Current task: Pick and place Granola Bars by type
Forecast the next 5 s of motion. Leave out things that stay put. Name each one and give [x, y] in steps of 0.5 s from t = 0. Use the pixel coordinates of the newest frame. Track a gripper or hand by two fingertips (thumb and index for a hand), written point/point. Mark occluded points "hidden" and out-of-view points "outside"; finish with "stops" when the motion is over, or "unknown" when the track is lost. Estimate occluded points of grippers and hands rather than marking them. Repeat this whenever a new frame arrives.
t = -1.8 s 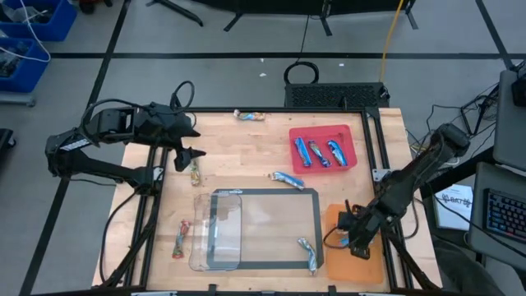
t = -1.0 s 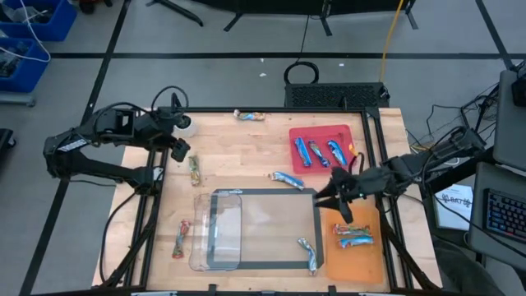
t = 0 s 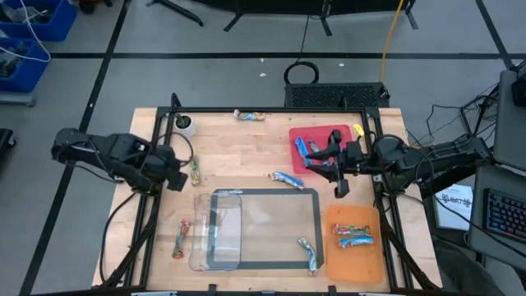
robot's left gripper: [163, 180]/[177, 185] [164, 193]/[178, 197] [168, 212]/[182, 214] [164, 227]/[179, 229] [164, 236]/[179, 239] [167, 239]/[180, 241] [168, 240]/[181, 243] [173, 243]/[186, 245] [172, 244]/[186, 246] [173, 247]/[185, 249] [181, 249]/[182, 249]

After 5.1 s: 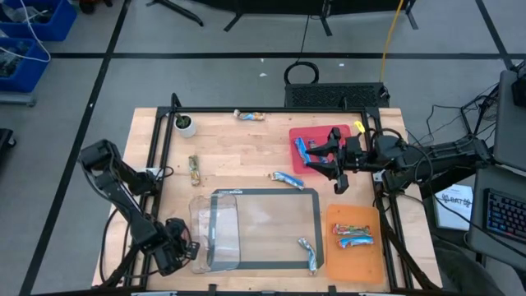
red and teal granola bar: [182, 239] [178, 229] [178, 211] [187, 180] [210, 150] [245, 128] [263, 125] [275, 125] [275, 126] [276, 127] [281, 131]
robot's left gripper: [181, 249]/[182, 249] [177, 234]/[177, 234] [178, 216]/[178, 216] [188, 188]/[188, 188] [210, 157]/[210, 157] [245, 133]/[245, 133] [266, 128]/[266, 128] [275, 133]/[275, 133] [275, 132]/[275, 132] [276, 128]/[276, 131] [271, 121]/[274, 142]
robot's right gripper: [306, 163]/[305, 152] [307, 163]/[305, 153] [305, 165]/[305, 155] [305, 165]/[304, 156] [299, 146]/[299, 135] [283, 125]/[286, 110] [279, 123]/[283, 106] [268, 128]/[271, 112] [269, 122]/[270, 115] [270, 119]/[270, 118] [274, 120]/[274, 120]

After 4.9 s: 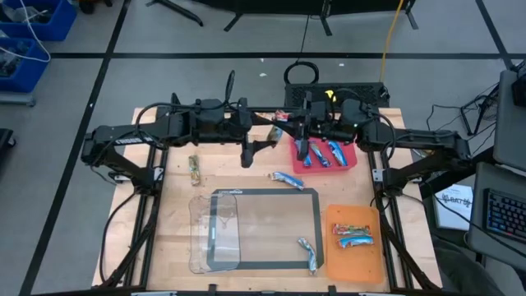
red and teal granola bar: [278, 128] [296, 144] [322, 184] [340, 207] [348, 224] hidden [352, 229] stops
robot's left gripper: [273, 123]/[276, 141] [251, 121]/[254, 142] [231, 128]/[234, 147] [220, 135]/[224, 152] [217, 138]/[221, 154] [215, 141]/[218, 156] [215, 141]/[218, 156] [215, 142]/[218, 158] [215, 142]/[218, 158] [206, 142]/[210, 159] [181, 142]/[197, 151]
robot's right gripper: [272, 120]/[272, 120] [290, 136]/[290, 136] [311, 183]/[311, 183] [330, 205]/[330, 205] [339, 216]/[339, 215] [341, 221]/[341, 221] [343, 225]/[343, 225] [343, 230]/[343, 225] [345, 232]/[345, 224] [332, 226]/[330, 219] [313, 184]/[311, 176]

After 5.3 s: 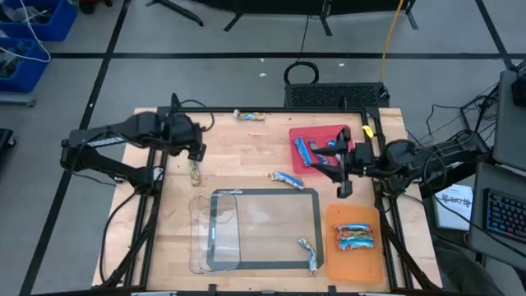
robot's left gripper: [176, 146]/[194, 151] [171, 165]/[189, 166] [178, 168]/[196, 167] [183, 173]/[199, 170] [186, 171]/[202, 168] [188, 172]/[204, 169] [187, 175]/[202, 171] [187, 175]/[202, 172] [190, 175]/[194, 174] [195, 175]/[196, 175] [208, 169]/[208, 169]
robot's right gripper: [311, 163]/[311, 152] [305, 162]/[306, 150] [305, 164]/[306, 152] [305, 164]/[306, 152] [305, 164]/[306, 152] [311, 174]/[310, 163] [319, 176]/[318, 166] stops

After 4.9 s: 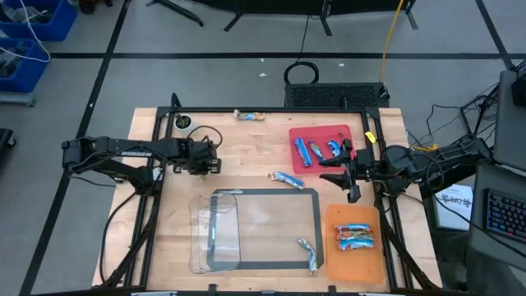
green and gold granola bar: [201, 166] [203, 159] [201, 149] [198, 140] [202, 166] [210, 190] [216, 212] [214, 224] [214, 235] [215, 245] [218, 251]
robot's left gripper: [205, 171]/[205, 171] [210, 162]/[211, 162] [208, 148]/[208, 148] [194, 147]/[194, 147] [196, 169]/[196, 169] [206, 189]/[206, 189] [208, 206]/[208, 206] [207, 216]/[207, 216] [208, 235]/[208, 236] [209, 243]/[209, 243] [213, 250]/[213, 250]

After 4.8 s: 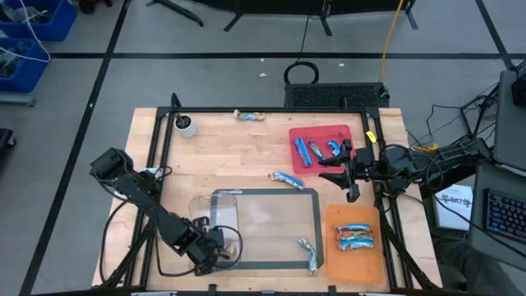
human hand: outside outside outside outside outside outside outside outside outside [188, 293]/[194, 261] [200, 288]/[208, 257]
robot's left gripper: [212, 249]/[212, 249] [213, 253]/[213, 253] [214, 253]/[214, 253] [214, 253]/[214, 255] [212, 246]/[212, 255] [216, 223]/[215, 235] [219, 178]/[220, 195] [220, 131]/[223, 150] [223, 102]/[225, 121] [229, 87]/[230, 107] [237, 93]/[238, 112]
robot's right gripper: [319, 173]/[318, 163] [319, 173]/[318, 163] [319, 173]/[318, 163] [319, 173]/[318, 163] [319, 173]/[318, 163] [319, 173]/[318, 163] [319, 171]/[318, 161] [314, 167]/[315, 158] [310, 168]/[310, 158] stops

